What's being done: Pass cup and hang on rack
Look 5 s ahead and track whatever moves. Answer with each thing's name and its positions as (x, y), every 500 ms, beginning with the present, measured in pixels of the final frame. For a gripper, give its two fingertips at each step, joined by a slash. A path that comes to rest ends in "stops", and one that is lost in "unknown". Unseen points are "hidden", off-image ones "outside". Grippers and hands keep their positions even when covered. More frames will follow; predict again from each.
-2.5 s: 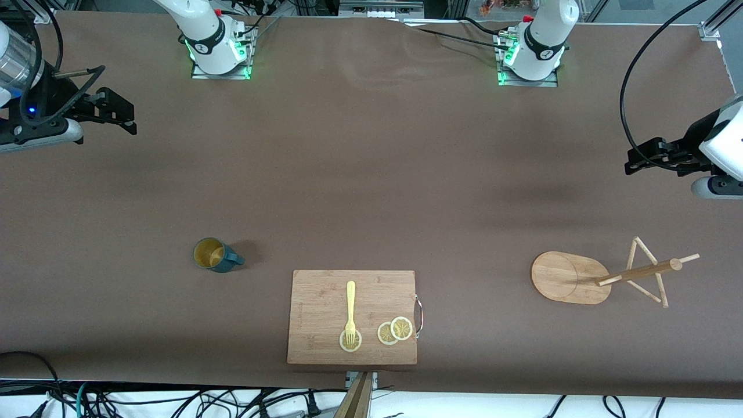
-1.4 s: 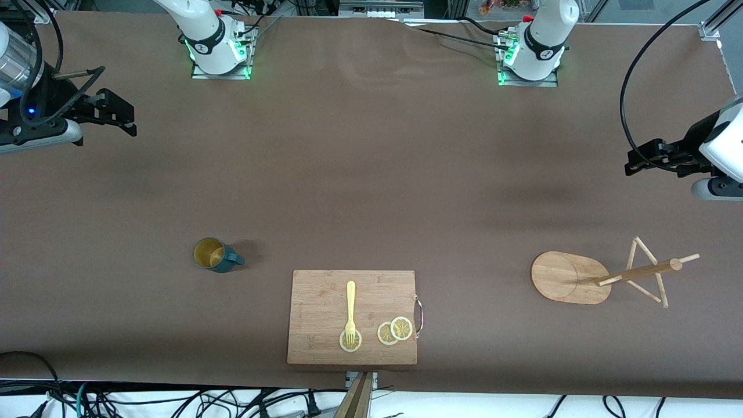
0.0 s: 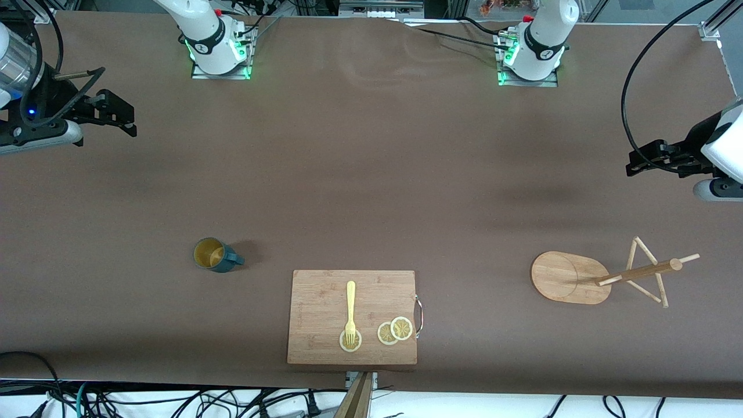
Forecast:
teal cup with yellow inside: (215, 254) (215, 254) (215, 254) (215, 254) (215, 254) (215, 254) (215, 254) (218, 253) (244, 246) (311, 226) (388, 193)
robot's left gripper: (629, 171)/(676, 172) (629, 172)/(677, 173) (629, 172)/(677, 173) (629, 172)/(677, 173) (627, 173)/(674, 174) (622, 173)/(669, 175) (620, 173)/(667, 175) (611, 172)/(658, 175) (610, 172)/(657, 175) (610, 169)/(656, 179) (603, 166)/(644, 186)
robot's right gripper: (85, 142)/(133, 133) (85, 142)/(133, 133) (85, 143)/(134, 134) (105, 168)/(150, 159) (146, 216)/(183, 209) (164, 254)/(198, 248) (176, 255)/(203, 250) (195, 251)/(201, 250) (217, 247)/(219, 247) (289, 226)/(291, 225) (370, 189)/(371, 189)

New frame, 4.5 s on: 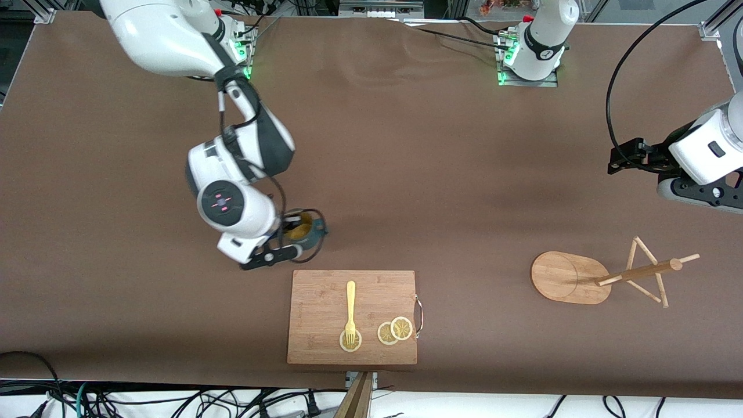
teal cup with yellow inside: (303, 230) (384, 195) (425, 179) stops
robot's left gripper: (611, 169)/(657, 179) (603, 166)/(645, 185) (609, 167)/(644, 192) (599, 168)/(623, 199) (567, 166)/(584, 201) (536, 162)/(541, 199) (488, 159)/(486, 192) (467, 161)/(464, 191) (454, 169)/(450, 197) (450, 173)/(446, 200) (445, 172)/(442, 199)
robot's right gripper: (281, 229)/(283, 229) (363, 192)/(365, 191) (410, 171)/(411, 171) (410, 171)/(415, 171) (406, 170)/(419, 170) (359, 183)/(390, 184) (238, 212)/(277, 214) (173, 180)/(216, 180) (119, 160)/(163, 158) (122, 163)/(165, 161) (114, 154)/(158, 151)

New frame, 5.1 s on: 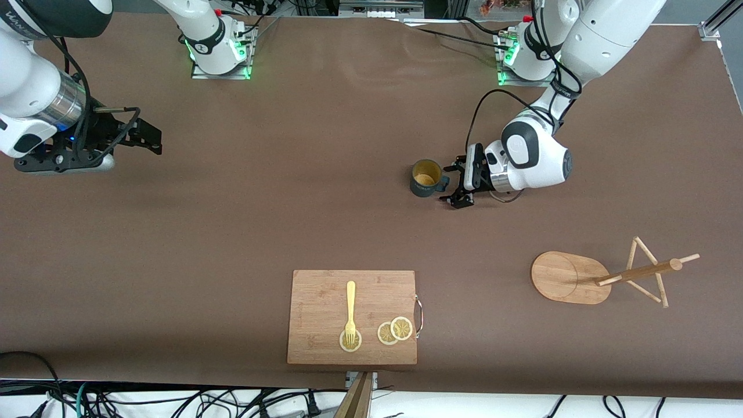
teal cup with yellow inside: (427, 178) (427, 178) (424, 175) (425, 177) (435, 184) (475, 190) (535, 195) (585, 204) (609, 214) (619, 225) (630, 235)
robot's left gripper: (443, 172)/(440, 199) (438, 170)/(436, 196) (435, 178)/(434, 189) (435, 181)/(434, 187) (439, 182)/(440, 189) (478, 169)/(480, 176) (539, 168)/(540, 172) (582, 175)/(580, 176) (607, 184)/(603, 185) (617, 199)/(611, 199) (627, 208)/(621, 208)
robot's right gripper: (114, 153)/(158, 151) (100, 156)/(146, 154) stops

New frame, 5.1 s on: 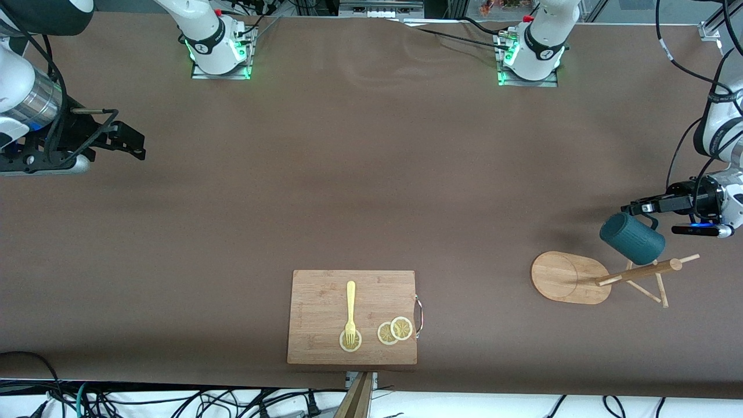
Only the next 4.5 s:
robot's left gripper: (630, 211)/(623, 211) (637, 215)/(624, 217) (656, 208)/(628, 215) (667, 175)/(653, 187) (668, 155)/(676, 171) (626, 171)/(656, 192) (623, 193)/(666, 211) (622, 156)/(670, 161) (621, 156)/(668, 160) (619, 146)/(665, 150)

